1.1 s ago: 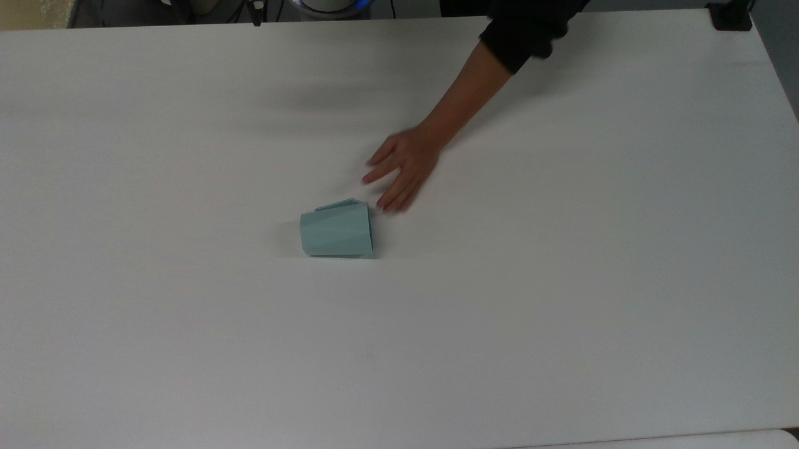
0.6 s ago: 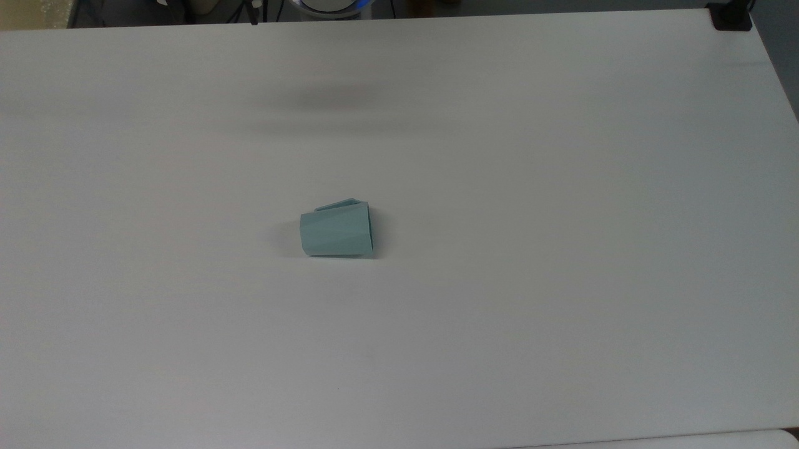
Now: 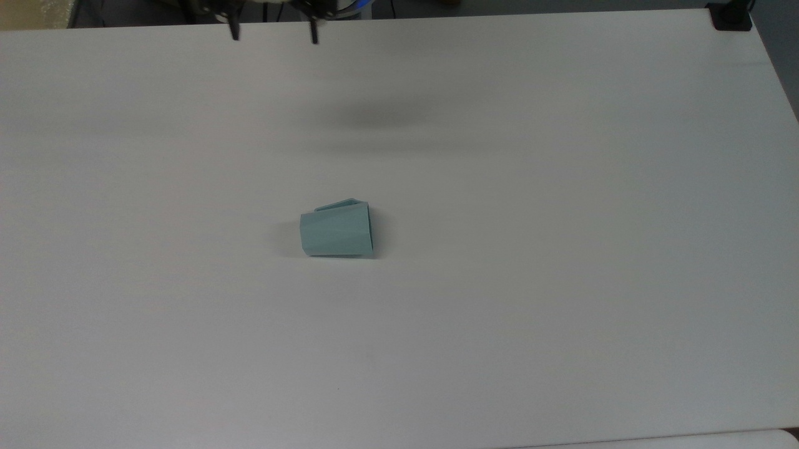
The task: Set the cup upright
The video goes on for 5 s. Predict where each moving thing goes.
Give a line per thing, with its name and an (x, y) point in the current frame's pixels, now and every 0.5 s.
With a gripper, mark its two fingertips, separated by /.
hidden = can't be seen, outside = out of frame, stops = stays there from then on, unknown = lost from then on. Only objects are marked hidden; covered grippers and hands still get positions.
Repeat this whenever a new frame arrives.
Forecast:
teal hexagonal cup: (338, 229) (338, 229) (338, 229) (338, 229) (338, 229) (338, 229) (338, 229) (338, 231) (336, 234) (327, 224) (310, 187)
robot gripper: (236, 39)/(315, 44) (291, 78)/(367, 93) (356, 123)/(409, 149) (377, 160)/(421, 181) (370, 190)/(403, 212) (346, 204)/(378, 226) (326, 211)/(357, 232) (328, 225)/(345, 235) (327, 229)/(332, 232) (313, 214)/(318, 217) (285, 173)/(291, 175)

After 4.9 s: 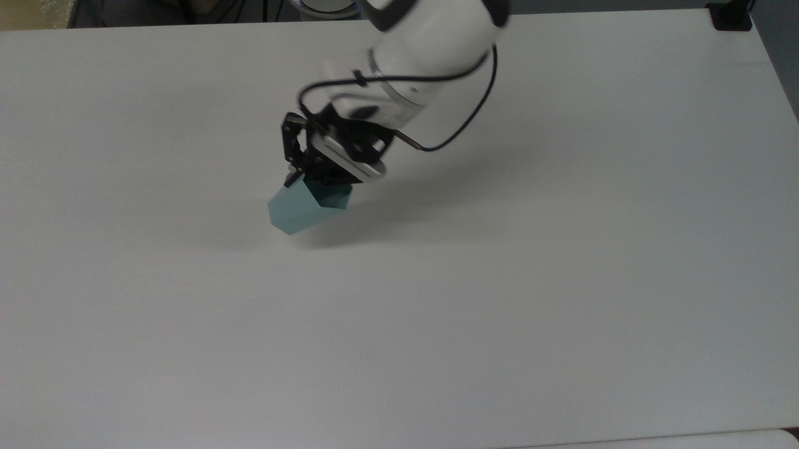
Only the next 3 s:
teal hexagonal cup: (310, 200) (307, 146) (299, 119) (301, 133) (307, 136) stops
robot gripper: (287, 185)/(293, 187) (277, 136)/(282, 137) (269, 115)/(274, 113) (274, 131)/(279, 128) (275, 131)/(288, 132) (268, 126)/(296, 134) (243, 92)/(293, 106)

